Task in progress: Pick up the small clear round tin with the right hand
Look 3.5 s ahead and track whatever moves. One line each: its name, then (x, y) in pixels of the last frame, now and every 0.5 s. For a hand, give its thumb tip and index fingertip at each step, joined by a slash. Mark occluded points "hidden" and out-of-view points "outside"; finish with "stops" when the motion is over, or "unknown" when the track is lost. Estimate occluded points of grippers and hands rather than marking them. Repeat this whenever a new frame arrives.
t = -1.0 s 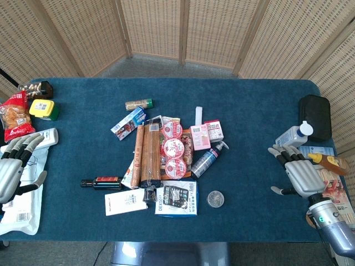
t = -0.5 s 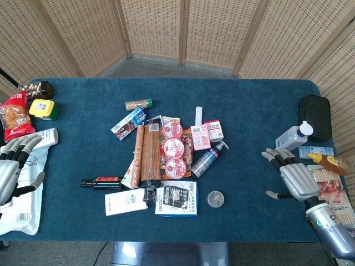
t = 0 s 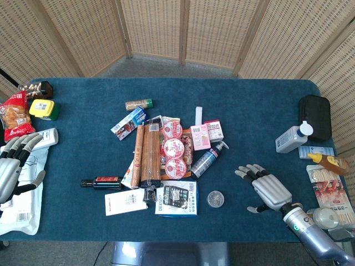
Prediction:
small clear round tin: (215, 199) (215, 199) (215, 199) (215, 199) (217, 202) (219, 201) (224, 185) (226, 162)
left robot hand: (44, 171)/(43, 136) (45, 170)/(43, 135) (43, 170)/(41, 135) (41, 171)/(38, 136) (39, 171)/(36, 136) (38, 171)/(35, 136) (37, 171)/(35, 137) (34, 172)/(31, 137)
right robot hand: (247, 208)/(235, 172) (230, 212)/(214, 178) (224, 215)/(208, 181) (220, 216)/(204, 184) (217, 215)/(204, 189) (217, 211)/(209, 191) (220, 196)/(214, 176) (221, 173)/(217, 153)

